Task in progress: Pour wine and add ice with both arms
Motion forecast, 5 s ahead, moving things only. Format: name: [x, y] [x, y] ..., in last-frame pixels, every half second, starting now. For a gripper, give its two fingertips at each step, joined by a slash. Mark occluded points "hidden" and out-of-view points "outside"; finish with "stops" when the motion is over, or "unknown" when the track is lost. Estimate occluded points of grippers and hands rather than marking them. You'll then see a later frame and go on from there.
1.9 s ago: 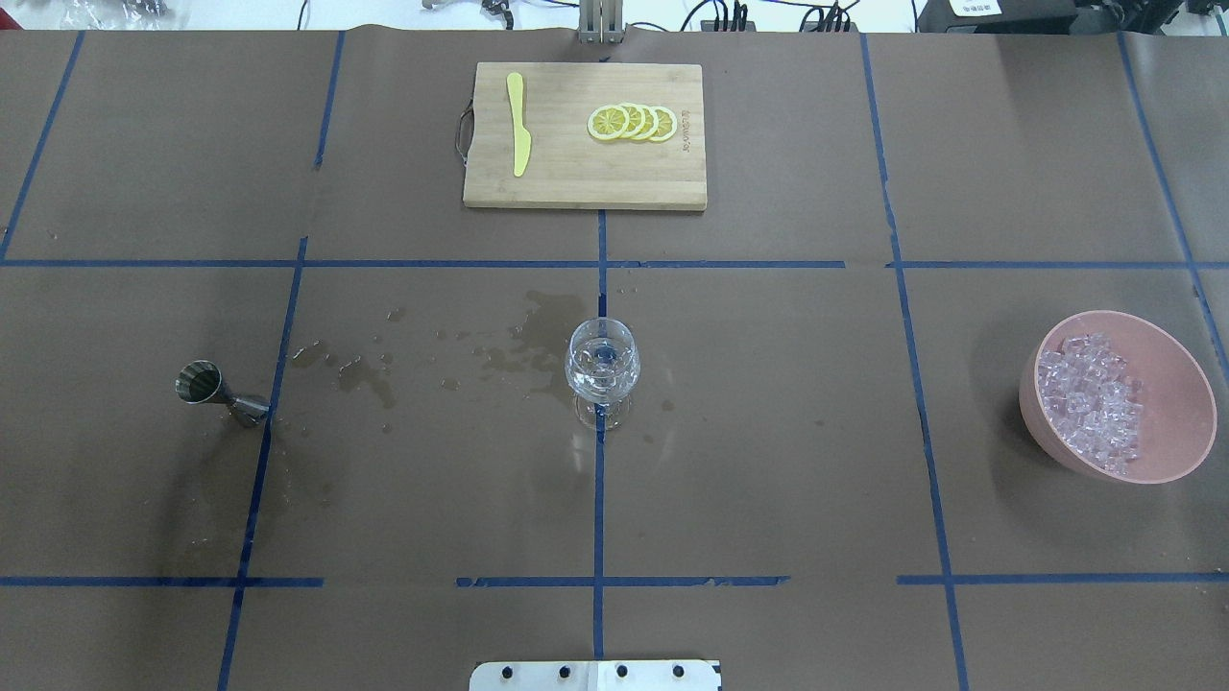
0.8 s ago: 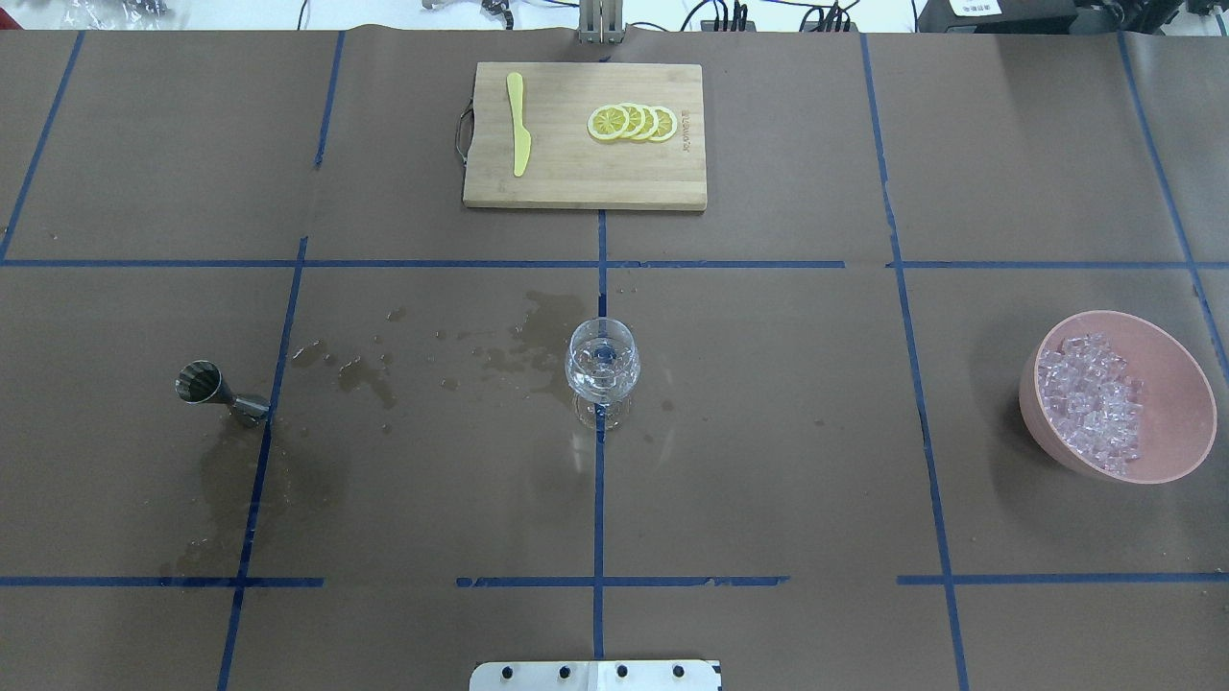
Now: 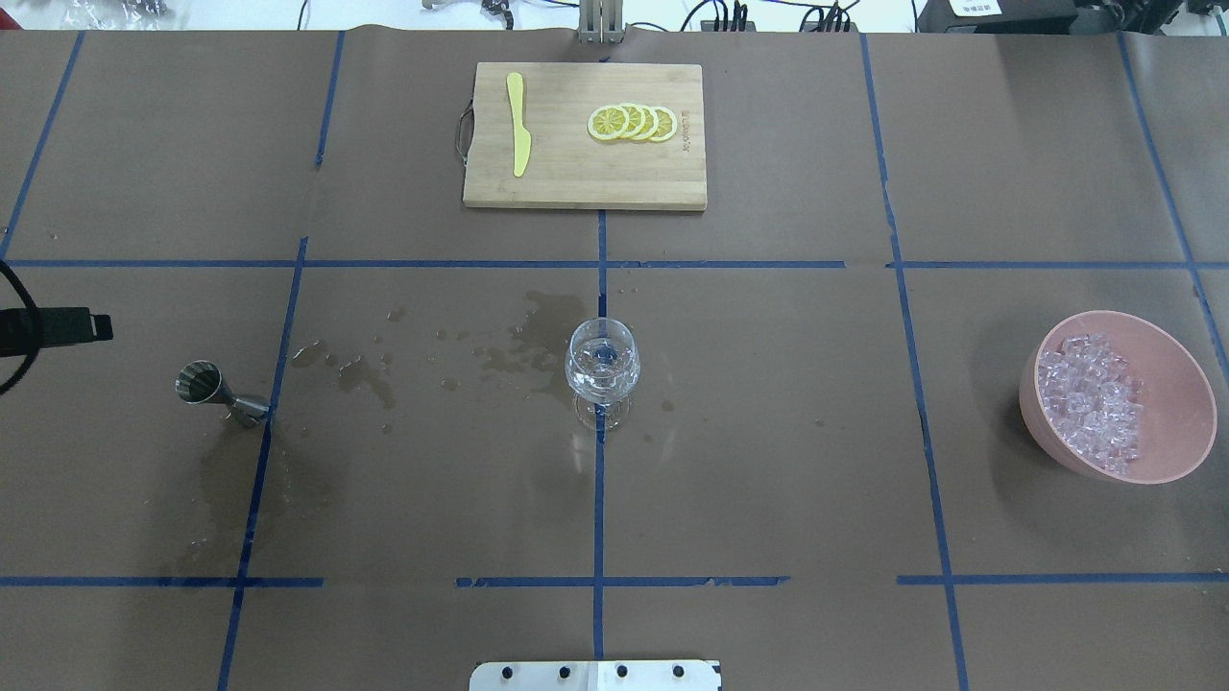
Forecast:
robot's left gripper: [24, 343]/[114, 332] [125, 439]/[209, 418] [133, 473]/[222, 452] [178, 466]/[259, 445] [187, 457]/[265, 436] [178, 431]/[254, 411] [203, 414]/[275, 395] [205, 396]/[271, 379] [196, 384]/[259, 367] stops
robot's right gripper: outside outside outside outside outside outside [1212, 242]/outside [1182, 251]/outside [1160, 258]/outside stops

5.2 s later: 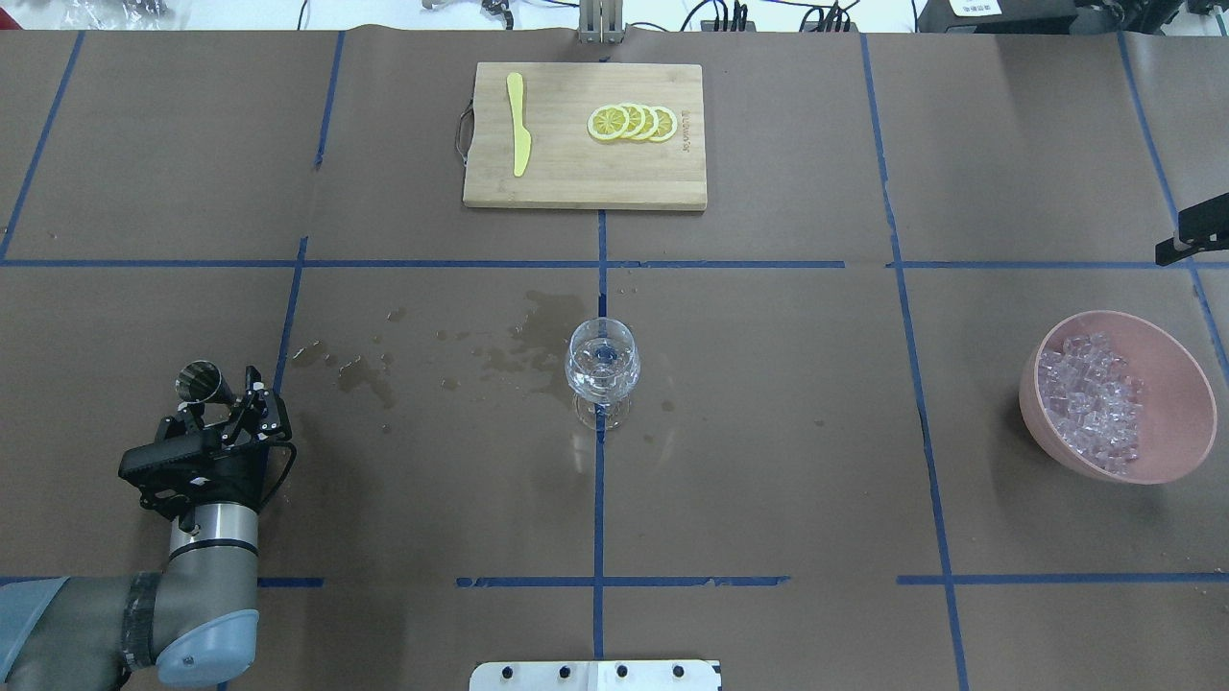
steel jigger: [221, 393] [220, 392] [215, 379] [222, 349] [272, 296] [314, 245] [327, 215] [367, 209] [439, 219] [467, 241] [497, 267]
robot's left gripper: [201, 383]/[253, 370] [210, 381]/[245, 372] [222, 367]/[239, 363] [224, 336]/[242, 332] [296, 286]/[315, 283] [330, 239]/[349, 236] [329, 210]/[350, 210] [368, 195]/[390, 197] [436, 217]/[457, 221] [462, 237]/[482, 243] [493, 261]/[512, 267]

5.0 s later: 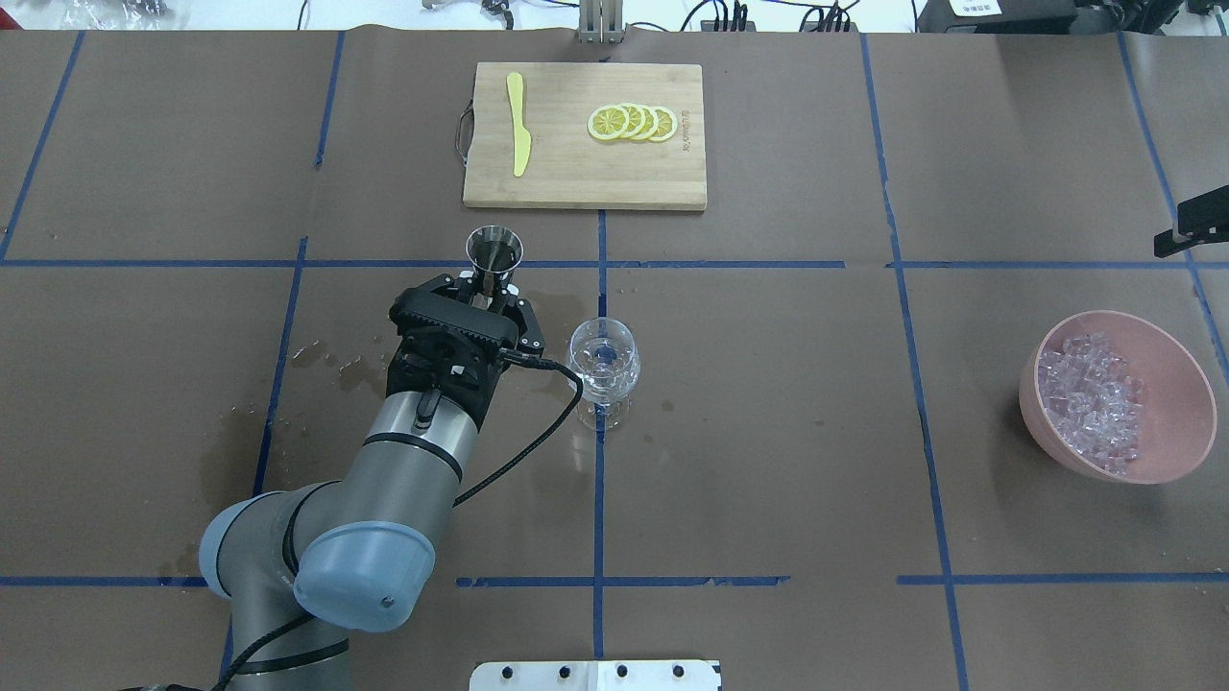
steel jigger: [495, 267] [512, 274] [527, 282] [534, 298] [542, 303] [539, 302] [534, 300] [531, 301] [526, 306] stops
robot's left gripper: [492, 261]/[511, 267] [512, 260]/[531, 268] [520, 259]/[537, 270] [529, 280]/[545, 292] [539, 274]/[551, 289] [540, 269]/[550, 285] [533, 265]/[540, 281] [530, 261]/[535, 276] [526, 267]/[528, 282] [529, 276]/[530, 290] [533, 279]/[536, 293]

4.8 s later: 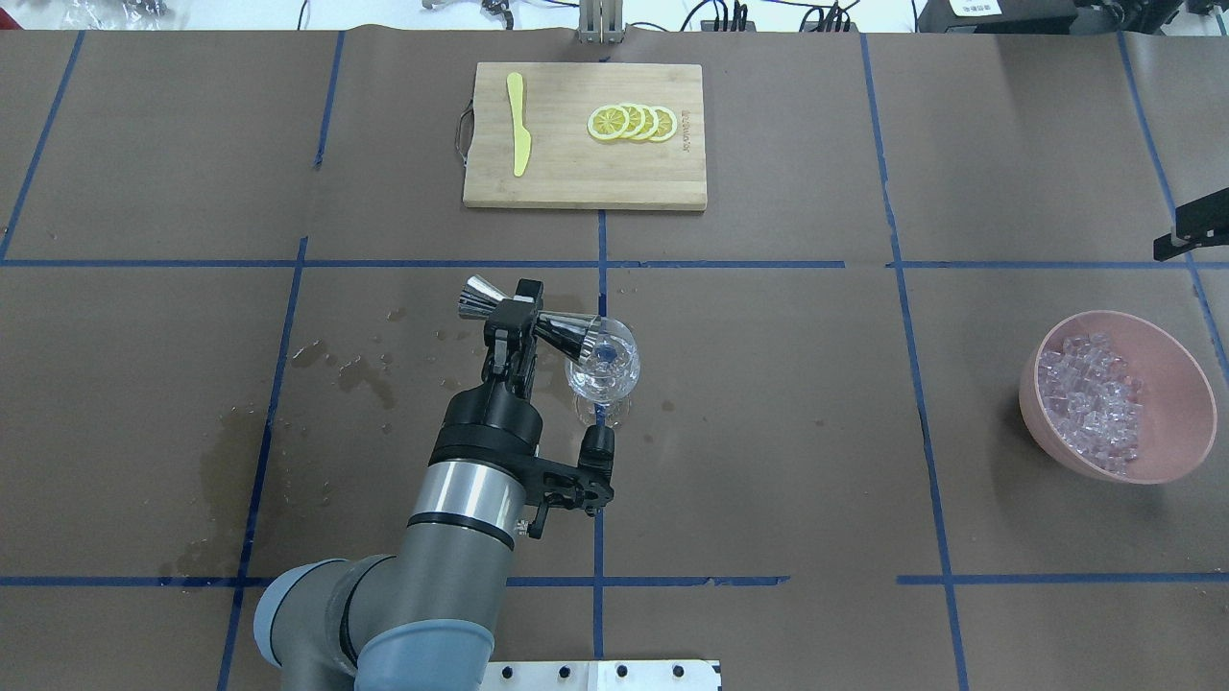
steel jigger: [528, 317] [521, 312] [491, 306] [456, 295] [428, 284] [380, 283] [336, 288] [312, 292] [303, 296] stops
robot's left gripper: [534, 281]/[534, 295] [522, 270]/[529, 285] [476, 273]/[492, 286] [455, 264]/[476, 275] [430, 251]/[453, 260] [385, 255]/[408, 261] [335, 264]/[358, 269] [324, 267]/[347, 272] [317, 269]/[339, 274] stops
robot's right gripper: [1157, 254]/outside [1151, 257]/outside [1135, 268]/[1218, 282] [1111, 304]/[1194, 314] [1096, 350]/[1180, 355] [1078, 376]/[1161, 378] [1075, 385]/[1159, 386] [1072, 397]/[1152, 397] [1079, 403]/[1134, 402] [1080, 404]/[1131, 403] [1092, 404]/[1113, 403]

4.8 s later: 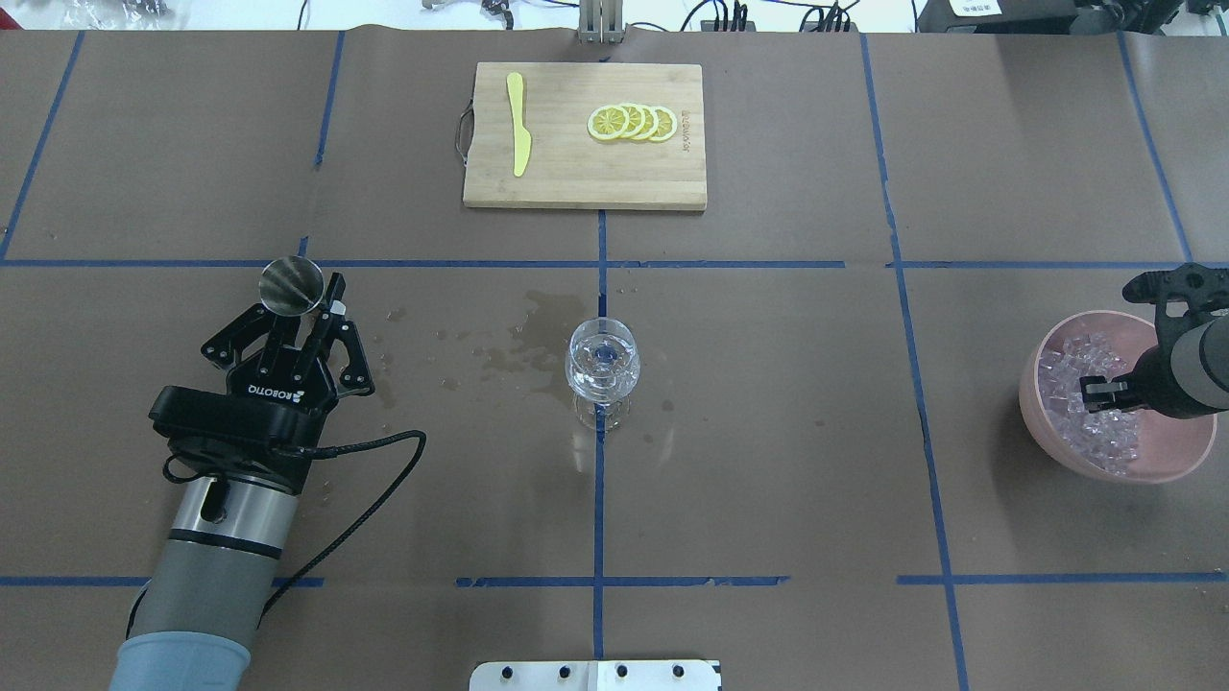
steel jigger: [303, 296] [279, 301] [239, 317] [197, 334] [184, 360] [183, 374] [190, 388] [200, 404] [203, 409] stops
clear ice cube: [1089, 401] [1092, 398] [1092, 386] [1091, 373] [1084, 361] [1058, 347] [1044, 341] [1036, 338] [1030, 335] [1024, 333] [1020, 332]
robot's left gripper: [316, 269]/[338, 274] [293, 275]/[315, 280] [251, 291]/[272, 295] [210, 310]/[230, 314] [202, 341]/[220, 343] [202, 354]/[219, 355] [203, 370]/[220, 371] [215, 382]/[232, 384] [222, 393]/[239, 395] stops
robot's right gripper: [1084, 404]/[1123, 403] [1091, 400]/[1110, 400] [1090, 385]/[1108, 385] [1085, 371]/[1104, 371] [1076, 360]/[1095, 360] [1046, 346]/[1065, 347] [1031, 336]/[1049, 338] [1027, 334]/[1044, 335] [1013, 327]/[1031, 328] [1008, 326]/[1025, 327] [1003, 325]/[1020, 325]

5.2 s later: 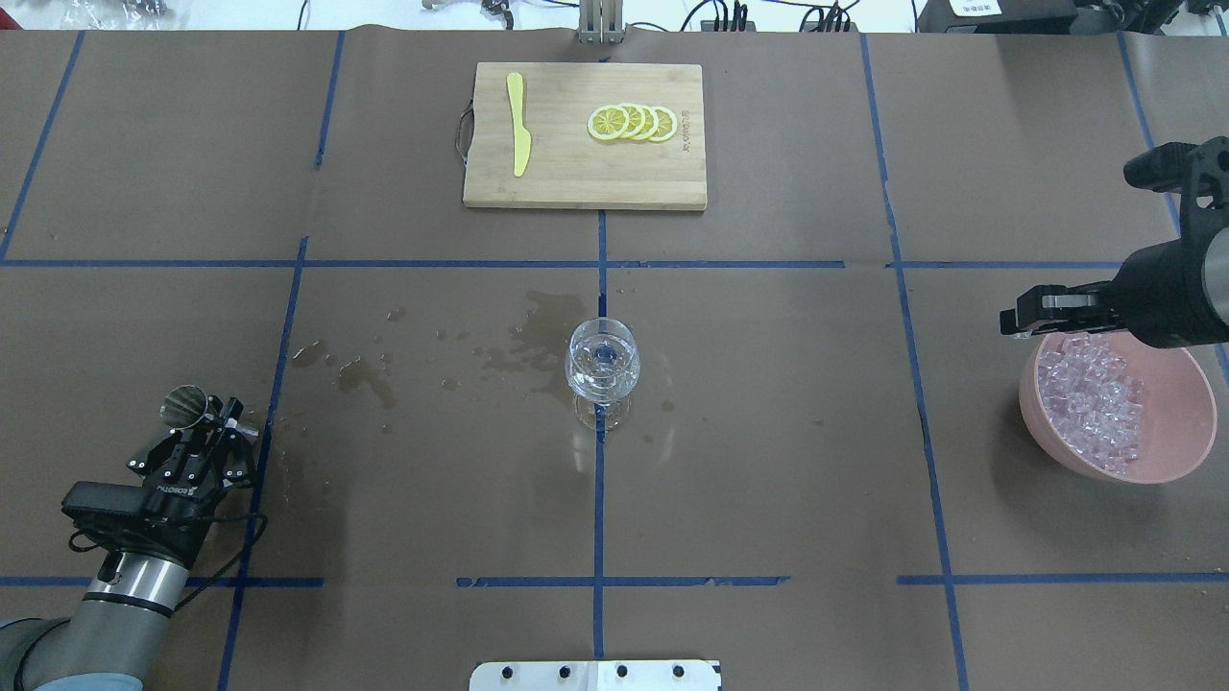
clear ice cube: [1018, 332] [1013, 332] [998, 330] [987, 329] [976, 329] [966, 328] [960, 328] [953, 328] [907, 330] [826, 333] [746, 335]
robot's left gripper: [222, 398]/[238, 400] [221, 399]/[242, 400] [218, 399]/[248, 402] [201, 410]/[273, 418] [204, 414]/[275, 423] [175, 413]/[248, 425] [172, 425]/[245, 441] [191, 463]/[261, 483] [176, 511]/[245, 531] [177, 542]/[248, 563] [160, 566]/[235, 589]
robot's right gripper: [1001, 325]/[1019, 325] [1000, 325]/[1017, 326] [981, 324]/[999, 324] [962, 322]/[980, 323] [953, 319]/[971, 320] [949, 320]/[966, 321] [942, 320]/[959, 321] [937, 321]/[954, 321] [925, 327]/[942, 327] [848, 333]/[865, 333] [733, 329]/[753, 330]

